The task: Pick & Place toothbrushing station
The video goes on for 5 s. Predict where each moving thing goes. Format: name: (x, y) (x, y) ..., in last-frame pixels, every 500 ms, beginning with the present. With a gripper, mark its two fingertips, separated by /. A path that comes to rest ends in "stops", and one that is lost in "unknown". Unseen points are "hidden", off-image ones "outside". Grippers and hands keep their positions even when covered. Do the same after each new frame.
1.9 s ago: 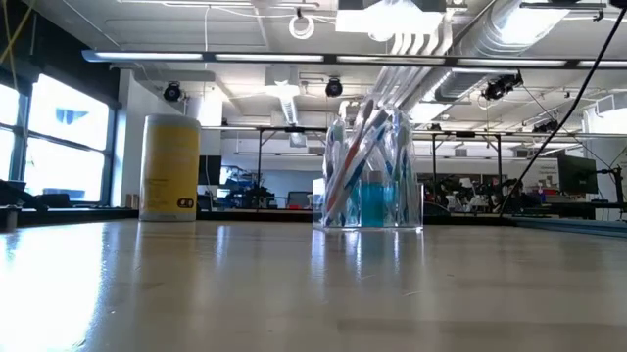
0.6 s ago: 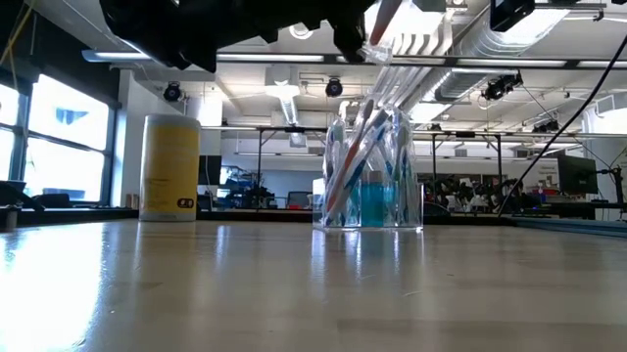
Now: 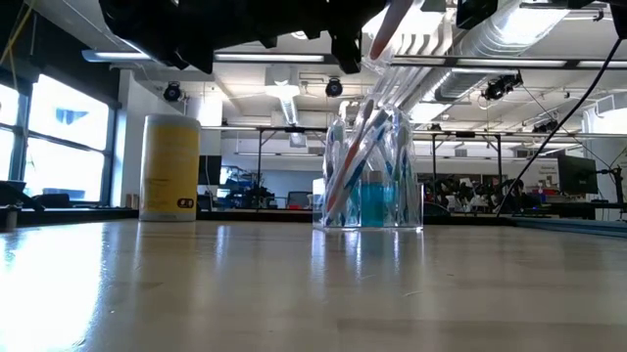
wrapped orange and white toothbrush: (396, 14) (412, 25) (442, 57) (436, 96) (432, 94) (430, 93) (428, 92) (432, 94) (436, 95) (440, 97) (442, 96)
robot's left gripper: outside (438, 1)/outside (425, 51)/(431, 24) (441, 17)/outside (456, 28)/outside (432, 51)/(447, 18) (429, 42)/(448, 15) (425, 37)/(445, 11) (456, 44)/(482, 19) (455, 71)/(474, 56) (457, 62)/(471, 50)
robot's right gripper: outside outside (443, 15)/(441, 18) (427, 57)/(425, 59) (427, 58)/(426, 60) (430, 57)/(429, 60) (427, 55)/(425, 58) (429, 53)/(427, 55) (429, 60)/(427, 62) (435, 52)/(433, 55) (436, 49)/(434, 52)

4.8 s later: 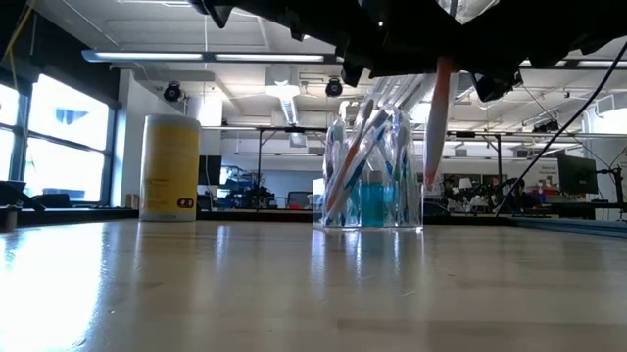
wrapped orange and white toothbrush: (441, 96) (443, 97) (442, 99) (425, 84) (371, 53) (337, 80) (330, 127) (326, 149) (325, 164) stops
robot's left gripper: (458, 68)/(471, 58) (454, 31)/(474, 10) (461, 27)/(462, 25) (461, 24)/(461, 23) outside (352, 33)/(352, 33) (327, 82)/(327, 82) (326, 113)/(326, 113) (329, 144)/(329, 144) (329, 152)/(333, 150) (318, 143)/(328, 139)
robot's right gripper: (436, 51)/(435, 54) (437, 52)/(435, 55) (437, 54)/(436, 57) (448, 53)/(432, 84) (436, 73)/(427, 101) (435, 69)/(426, 98) (435, 70)/(427, 101) (437, 63)/(428, 100) (440, 65)/(429, 101) (440, 67)/(430, 103) (441, 70)/(431, 105)

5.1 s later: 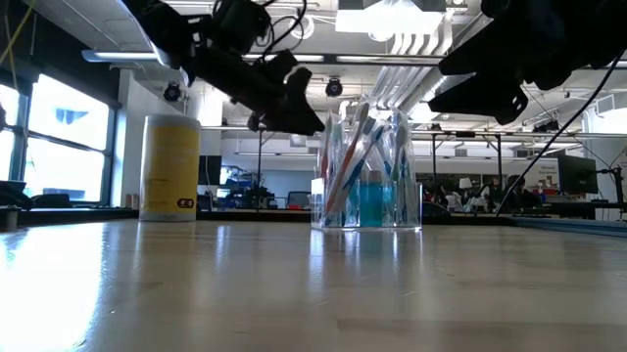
wrapped blue and white toothbrush: hidden hidden hidden hidden hidden hidden hidden (544, 28) (453, 52) (411, 70) (398, 130)
robot's left gripper: (315, 134)/(324, 130) (299, 110)/(306, 105) (292, 104)/(295, 96) (285, 105)/(287, 95) (282, 61)/(280, 38) (257, 24)/outside (238, 64)/(227, 26) (256, 59)/(244, 28) (301, 112)/(301, 101) (300, 142)/(302, 134) (295, 150)/(297, 143)
robot's right gripper: (441, 71)/(432, 107) (540, 32)/(477, 94) outside outside outside outside outside (467, 4)/(466, 5) (416, 4)/(415, 4) (395, 33)/(395, 33) (376, 89)/(376, 89)

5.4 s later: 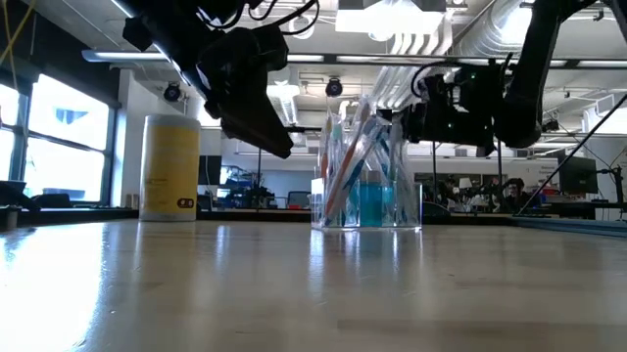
wrapped orange and white toothbrush: (324, 167) (323, 167) (330, 168) (337, 168) stops
wrapped blue and white toothbrush: (397, 153) (402, 169) (410, 170) (419, 171) (423, 172) stops
clear organizer with toiletries: (366, 199) (367, 199) (376, 199) (385, 199) stops
robot's left gripper: (288, 155)/(290, 148) (287, 154)/(289, 146) (287, 154)/(288, 146) (288, 153)/(289, 145) (288, 153)/(289, 146) (272, 140)/(272, 134) (206, 128)/(203, 124) (170, 130)/(170, 130) (149, 123)/(149, 123) (142, 122)/(142, 122) (146, 116)/(146, 115)
robot's right gripper: (367, 116)/(367, 116) (372, 136)/(371, 136) (394, 132)/(394, 132) (399, 149)/(399, 151) (403, 144)/(405, 148) (431, 115)/(431, 120) (475, 90)/(470, 97) (517, 75)/(516, 75) (563, 59)/(562, 59) (575, 34)/(575, 34) (516, 68)/(516, 68)

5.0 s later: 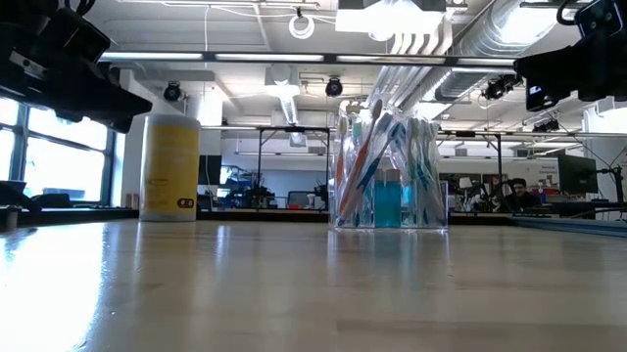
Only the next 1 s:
robot's right gripper: (516, 68)/(516, 68) (507, 84)/(507, 84) (507, 86)/(507, 87)

